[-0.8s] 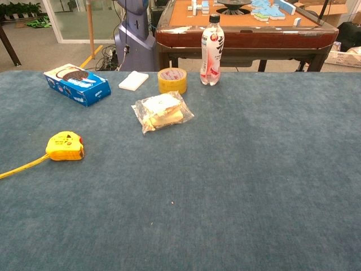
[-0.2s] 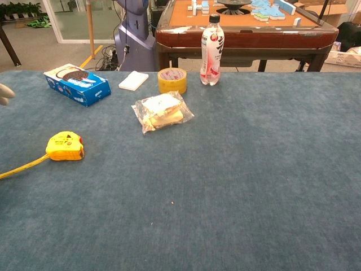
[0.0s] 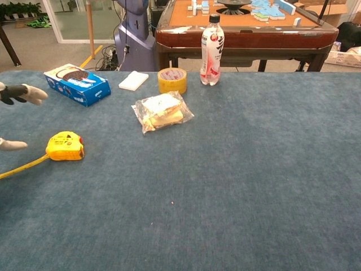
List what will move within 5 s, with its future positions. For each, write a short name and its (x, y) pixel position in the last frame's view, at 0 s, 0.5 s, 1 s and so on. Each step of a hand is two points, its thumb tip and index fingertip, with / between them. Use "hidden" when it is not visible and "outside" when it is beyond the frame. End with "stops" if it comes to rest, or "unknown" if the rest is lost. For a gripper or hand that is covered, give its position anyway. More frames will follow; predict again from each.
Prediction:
yellow tape measure: (65, 146) (65, 146) (65, 146) (68, 145) (89, 123) (112, 100) (129, 88) (139, 77) (141, 72) (141, 72) (137, 75)
left robot hand: (27, 145)/(47, 97) (58, 156)/(76, 116) (59, 160)/(73, 130) (65, 158)/(72, 130) (86, 136)/(91, 109) (109, 114)/(112, 86) (127, 100)/(125, 74) (137, 89)/(134, 63) (140, 84)/(136, 59) (140, 85)/(135, 60) (135, 87)/(131, 62)
right robot hand: outside outside outside outside outside (264, 71)/(253, 35) (205, 69)/(199, 36) (166, 67)/(164, 36) (157, 66)/(155, 36) (154, 64)/(153, 36) (158, 54)/(157, 32)

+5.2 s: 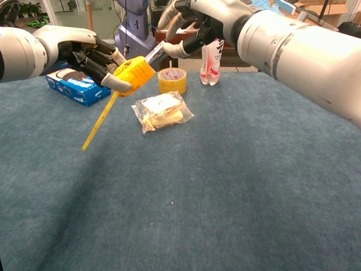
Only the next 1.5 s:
yellow tape measure: (133, 75) (130, 75) (120, 84) (96, 108)
left robot hand: (131, 88)/(127, 63) (127, 87)/(124, 63) (117, 95)/(115, 72) (92, 120)/(92, 95)
right robot hand: (162, 46)/(159, 28) (163, 41)/(168, 37) (175, 34)/(179, 30) (222, 1)/(228, 0)

